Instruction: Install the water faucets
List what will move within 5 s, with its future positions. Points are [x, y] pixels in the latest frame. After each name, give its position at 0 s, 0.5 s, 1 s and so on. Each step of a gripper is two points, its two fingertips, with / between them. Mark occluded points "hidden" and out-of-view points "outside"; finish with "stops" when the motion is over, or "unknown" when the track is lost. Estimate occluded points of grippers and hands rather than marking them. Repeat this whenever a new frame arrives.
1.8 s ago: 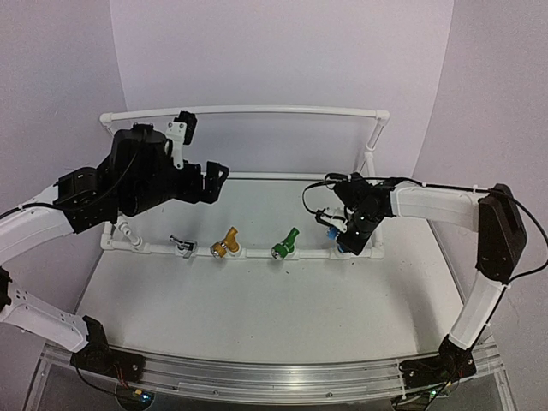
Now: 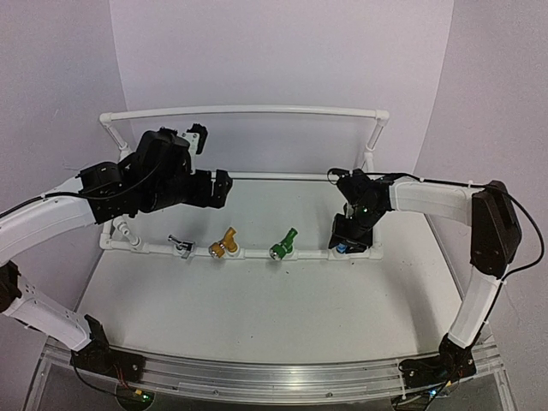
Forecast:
blue faucet: [345, 235] [347, 235] [350, 235] [355, 234] [361, 232] [361, 232] [361, 232] [360, 231] [346, 214] [329, 157] [310, 152]
left gripper: [231, 180]/[233, 181] [233, 181]/[235, 182] [237, 184]/[239, 184] [240, 183]/[242, 183] [242, 181]/[244, 182] [245, 176]/[246, 177] [246, 172]/[248, 172] [247, 167]/[249, 168] [247, 163]/[249, 164] [268, 163]/[270, 164] [289, 171]/[289, 169]
right gripper: [330, 247]/[349, 250] [331, 249]/[351, 253] [337, 251]/[355, 253] [343, 237]/[357, 238] [348, 219]/[359, 220] [347, 226]/[357, 229] [347, 231]/[355, 233] [347, 230]/[354, 228] [333, 210]/[341, 207] [319, 145]/[323, 142] [298, 137]/[302, 134]

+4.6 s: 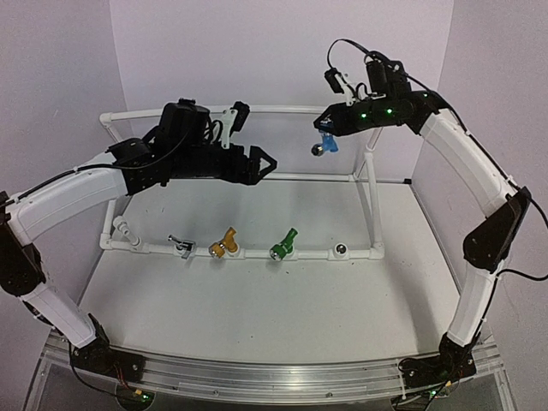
blue faucet: [325, 140] [304, 156] [298, 157] [286, 152] [285, 127] [287, 122] [288, 123] [293, 135] [298, 148] [308, 170] [325, 204]
left gripper: [275, 164]/[277, 164] [294, 173]/[294, 170] [296, 172]/[295, 171] [280, 170]/[279, 167] [271, 152]/[269, 149] [271, 146]/[269, 143] [271, 148]/[270, 144] [270, 157]/[269, 154] [268, 166]/[268, 164] [260, 167]/[260, 165] [245, 159]/[246, 159]
right gripper: [315, 125]/[319, 122] [292, 142]/[296, 138] [286, 142]/[289, 139] [304, 121]/[305, 123] [315, 116]/[315, 119] [292, 125]/[293, 129] [284, 131]/[286, 132] [287, 145]/[288, 144] [290, 159]/[291, 157] [301, 181]/[301, 177] [323, 212]/[321, 206]

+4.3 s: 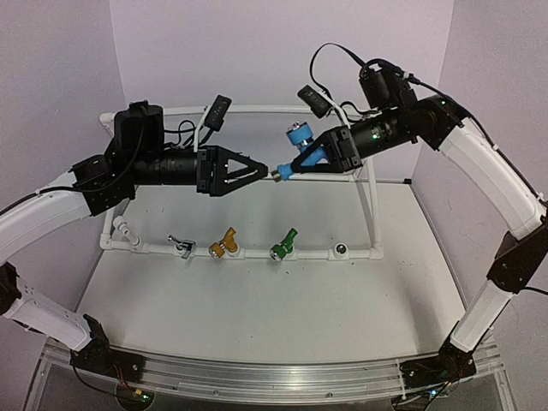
blue faucet: [301, 154] [317, 188] [334, 222] [344, 244] stops
left gripper: [267, 171]/[267, 169] [252, 163]/[253, 162] [237, 155]/[238, 155] [228, 150]/[230, 151] stops
right gripper: [291, 167]/[292, 164] [313, 198]/[312, 193] [335, 229]/[332, 222] [348, 249]/[344, 241] [348, 251]/[344, 242] [348, 252]/[344, 243] [348, 254]/[344, 245] [344, 253]/[344, 244] stops

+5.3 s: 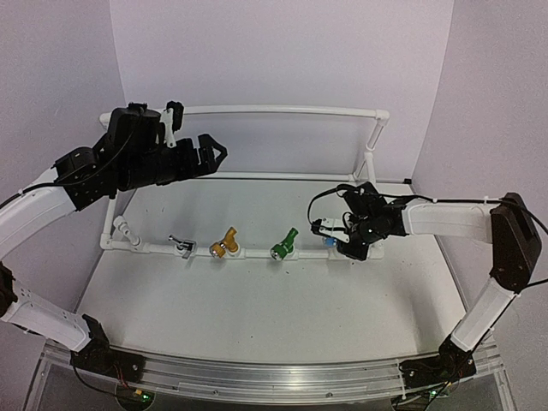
left gripper: [226, 152]/[228, 152] [225, 155]/[226, 156] [218, 159]/[220, 160] [212, 161]/[214, 162] [211, 159]/[212, 160] [211, 159]/[212, 160] [211, 160]/[212, 161] [213, 168]/[215, 168] [218, 174]/[219, 175] [222, 177]/[224, 178] [226, 181]/[228, 182]
right gripper: [339, 252]/[342, 243] [344, 254]/[344, 245] [346, 256]/[344, 246] [338, 252]/[342, 244] [336, 246]/[343, 242] [335, 243]/[344, 241] [334, 242]/[344, 240] [337, 249]/[347, 247] [342, 261]/[350, 258] [343, 258]/[351, 255] [344, 256]/[352, 252]

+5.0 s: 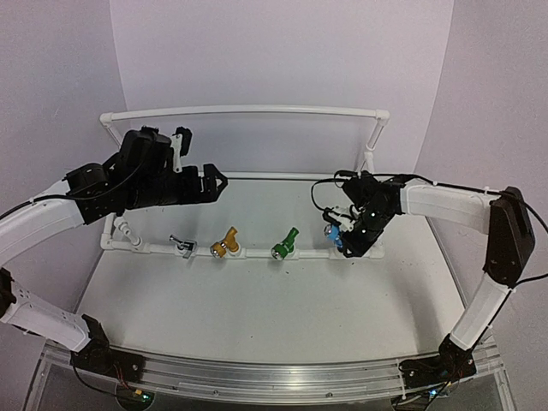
blue faucet: [337, 235] [328, 181] [315, 177] [308, 178] [305, 180] [306, 185] [306, 189] [314, 195] [337, 210] [345, 234] [340, 241]
left gripper: [226, 181]/[228, 182] [272, 175]/[272, 173] [303, 162]/[301, 160] [312, 165]/[311, 163] [312, 170]/[311, 168] [311, 175]/[310, 172] [310, 180]/[309, 177] [302, 176]/[301, 173] [282, 158]/[281, 156] [260, 150]/[260, 149] [253, 151]/[253, 150]
right gripper: [344, 256]/[352, 252] [325, 205]/[329, 201] [310, 202]/[312, 199] [304, 202]/[306, 199] [303, 204]/[306, 199] [304, 203]/[306, 197] [306, 201]/[307, 195] [316, 203]/[316, 197] [340, 216]/[340, 209] [351, 240]/[350, 231] [348, 247]/[346, 238]

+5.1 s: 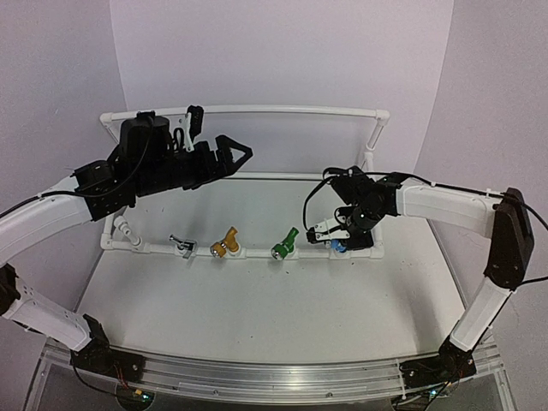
left gripper: [252, 152]/[252, 152] [251, 154]/[251, 153] [251, 156]/[251, 155] [252, 157]/[252, 156] [253, 158]/[253, 157] [253, 158]/[253, 158] [253, 158]/[253, 158] [253, 159]/[253, 158] [254, 161]/[254, 160] stops

